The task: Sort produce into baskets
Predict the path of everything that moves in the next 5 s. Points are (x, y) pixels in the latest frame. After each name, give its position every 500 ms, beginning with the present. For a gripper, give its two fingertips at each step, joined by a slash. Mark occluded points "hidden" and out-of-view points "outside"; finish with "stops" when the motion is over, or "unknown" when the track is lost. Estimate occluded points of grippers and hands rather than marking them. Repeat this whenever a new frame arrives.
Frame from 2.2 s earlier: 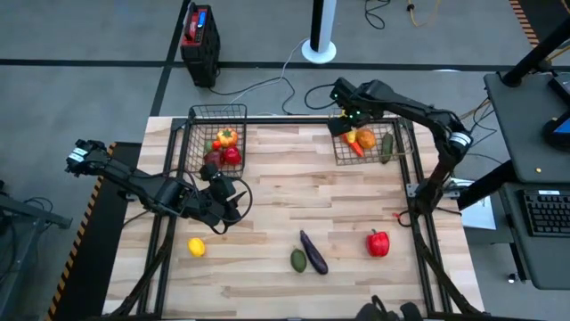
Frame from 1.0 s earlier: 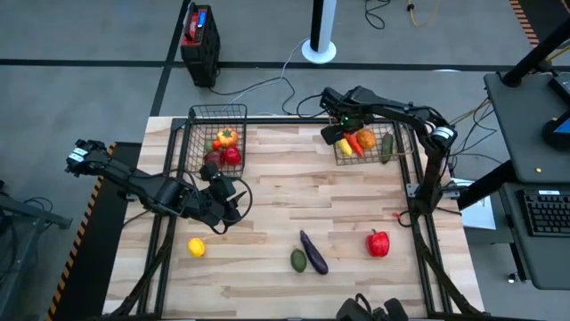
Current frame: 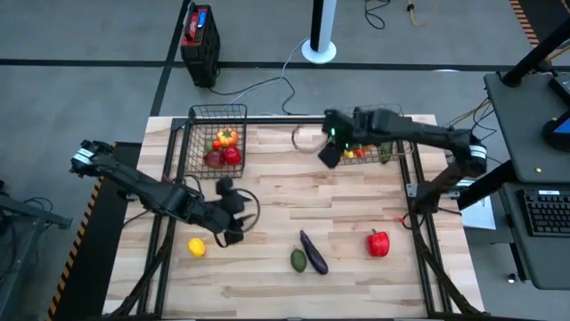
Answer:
green avocado: (298, 260) (298, 260) (298, 260) (298, 260) (298, 261) (298, 263) (296, 259) (280, 236) (241, 174) hidden hidden
robot's left gripper: (252, 201)/(254, 213) (284, 231)/(282, 245) (293, 253)/(282, 268) (303, 256)/(291, 269) (302, 256)/(290, 269) (301, 258)/(291, 269) (297, 254)/(290, 263) (283, 230)/(277, 241) (240, 168)/(240, 180) (215, 148)/(216, 158) (205, 151)/(205, 161)
robot's right gripper: (330, 146)/(337, 139) (325, 179)/(331, 169) (325, 183)/(331, 173) stops

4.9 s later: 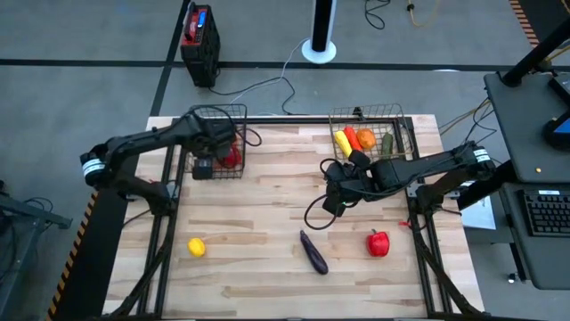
robot's left gripper: (205, 150)/(205, 160) (205, 152)/(205, 162) (205, 152)/(204, 165) (206, 154)/(208, 167) (212, 152)/(215, 167) (214, 178)/(216, 192) (203, 185)/(204, 190) (198, 180)/(199, 183) (198, 183)/(199, 186) (241, 208)/(241, 212) (241, 183)/(242, 186)
robot's right gripper: (330, 184)/(334, 176) (330, 184)/(334, 176) (330, 184)/(334, 176) (330, 184)/(334, 176) (329, 186)/(334, 178) (330, 190)/(335, 181) (330, 190)/(335, 181) (330, 190)/(335, 181) (330, 192)/(335, 184) (330, 220)/(335, 213) (319, 251)/(328, 240)

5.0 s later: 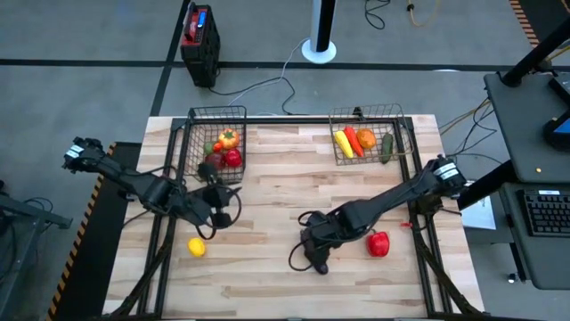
purple eggplant: (313, 253) (313, 253) (314, 251) (315, 249) (317, 236) (319, 182) (328, 140) (344, 125) (352, 124) (357, 126) (361, 129)
robot's left gripper: (241, 183)/(242, 186) (233, 172)/(235, 175) (234, 174)/(236, 177) (237, 176)/(238, 179) (239, 186)/(240, 190) (238, 193)/(239, 197) (239, 199)/(240, 203) (237, 206)/(238, 209) stops
robot's right gripper: (319, 251)/(328, 240) (310, 258)/(323, 246) (310, 259)/(323, 248) (312, 256)/(319, 249) (305, 246)/(311, 239) (294, 197)/(299, 188) (320, 140)/(327, 133) (343, 127)/(350, 121) (350, 124)/(358, 119) (350, 129)/(358, 124) (354, 132)/(359, 126)

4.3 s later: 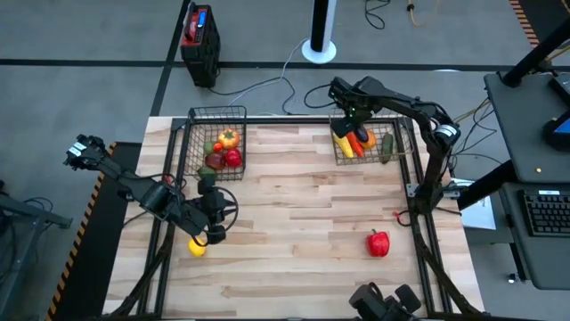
purple eggplant: (355, 125) (359, 128) (364, 131) (367, 135) (365, 139) (362, 144) stops
robot's left gripper: (237, 205)/(238, 209) (237, 205)/(237, 209) (236, 205)/(237, 208) (236, 204)/(237, 208) (237, 204)/(237, 207) (237, 201)/(238, 204) (239, 202)/(240, 206) (238, 228)/(239, 230) (202, 240)/(204, 243) (194, 246)/(198, 253) (189, 239)/(199, 253)
robot's right gripper: (350, 128)/(357, 123) (352, 131)/(359, 125) (359, 134)/(363, 126) (364, 141)/(366, 133) (363, 141)/(366, 132) (362, 138)/(367, 128) (347, 138)/(354, 128) (324, 178)/(327, 165) (324, 202)/(327, 188) (324, 206)/(326, 192) (324, 207)/(327, 193)

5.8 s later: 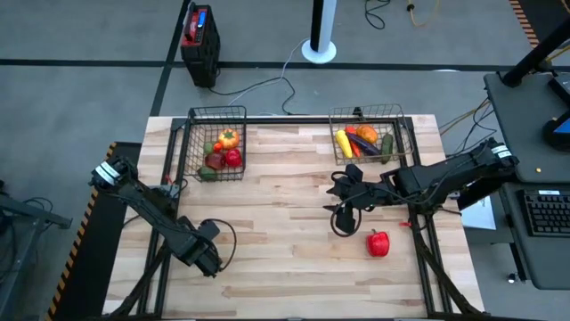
robot's left gripper: (191, 239)/(201, 252) (193, 240)/(202, 253) (186, 244)/(196, 257) (191, 242)/(201, 255) (191, 244)/(201, 257) (192, 245)/(201, 259) (184, 245)/(196, 257) (182, 249)/(195, 260) (185, 248)/(198, 259) (187, 249)/(196, 257) (223, 237)/(230, 249)

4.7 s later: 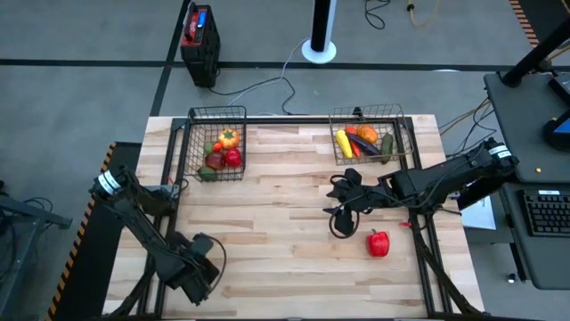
yellow lemon: hidden hidden hidden (221, 153) (224, 157) (226, 158) (226, 161) (224, 171) hidden (225, 173) (225, 173)
robot's left gripper: (193, 251)/(201, 259) (230, 214)/(237, 226) (228, 156)/(233, 168) (217, 150)/(222, 161) (220, 153)/(221, 165) (226, 152)/(227, 164) (227, 149)/(228, 163) (235, 160)/(239, 175) (252, 186)/(255, 203) (264, 193)/(267, 211) (266, 197)/(269, 214)
robot's right gripper: (324, 210)/(327, 197) (322, 209)/(325, 196) (323, 209)/(325, 196) (322, 209)/(325, 196) (322, 209)/(325, 196) (322, 209)/(325, 196) (322, 209)/(325, 196) (323, 211)/(327, 199) (356, 231)/(364, 222) (386, 227)/(396, 218) (377, 240)/(393, 230)

